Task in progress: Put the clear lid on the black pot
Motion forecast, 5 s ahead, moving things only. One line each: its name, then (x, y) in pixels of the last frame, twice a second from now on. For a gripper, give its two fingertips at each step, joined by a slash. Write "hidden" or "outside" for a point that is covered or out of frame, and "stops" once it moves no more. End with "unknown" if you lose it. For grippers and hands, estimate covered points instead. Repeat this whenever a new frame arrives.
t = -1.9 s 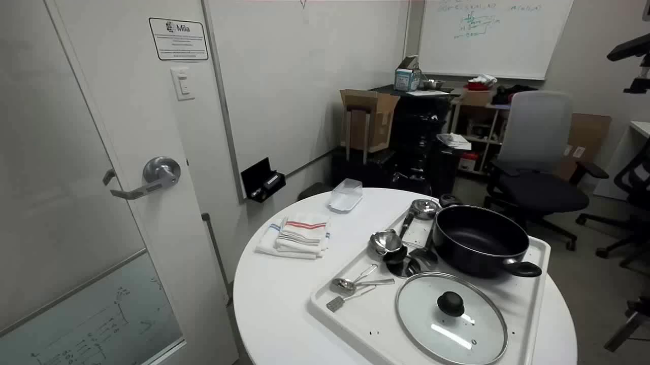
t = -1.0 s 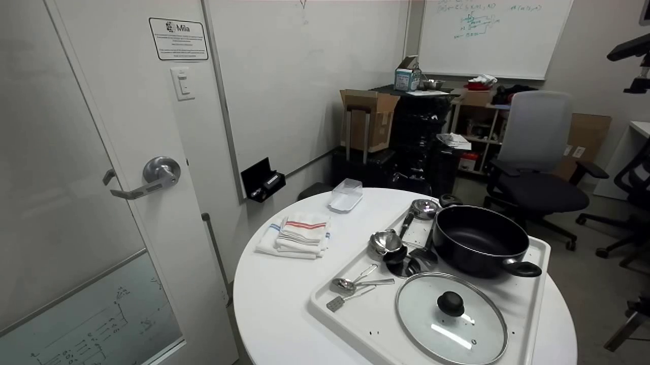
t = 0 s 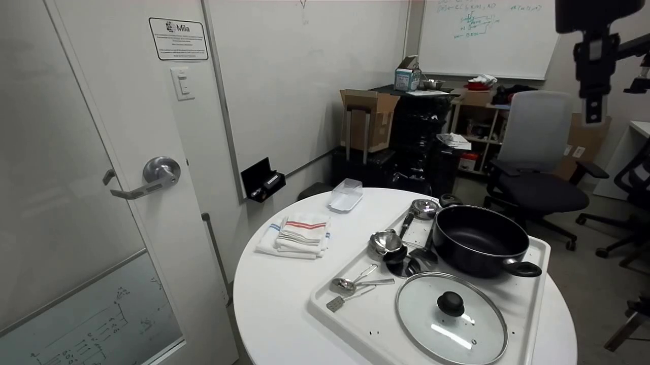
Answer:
gripper: (592, 99)/(590, 121) (551, 157)/(548, 181) (523, 202)/(519, 228) (496, 233)/(490, 258) (483, 251)/(477, 276) (481, 271)/(475, 297) (470, 284)/(464, 311) (461, 292)/(454, 319) (453, 299)/(449, 315) (451, 298)/(447, 312) (448, 301)/(444, 316)

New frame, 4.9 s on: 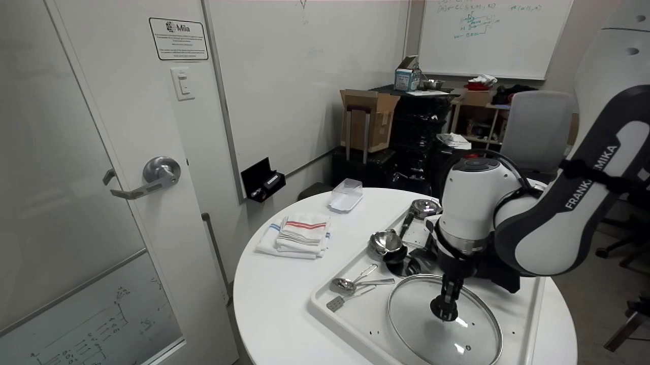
clear glass lid with black knob: (445, 321) (440, 305) (438, 283) (444, 255) (453, 234) (462, 224) (470, 216) (474, 219) (478, 221) (481, 223) (483, 224)
gripper: (448, 301)/(444, 316) (443, 289)/(439, 304) (442, 264)/(437, 277) (448, 235)/(442, 246) (459, 217)/(451, 225) (467, 204)/(457, 211) (477, 204)/(466, 209) (483, 208)/(473, 214) (484, 209)/(474, 214) stops

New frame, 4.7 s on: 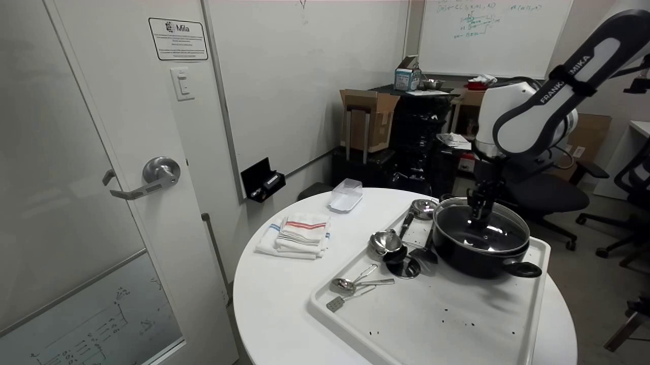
gripper: (487, 212)/(476, 217) (488, 213)/(477, 218) (490, 213)/(479, 219) (493, 213)/(483, 219) (494, 216)/(482, 220) (491, 213)/(479, 216) (492, 212)/(480, 215) (493, 212)/(482, 216) (496, 211)/(485, 215) stops

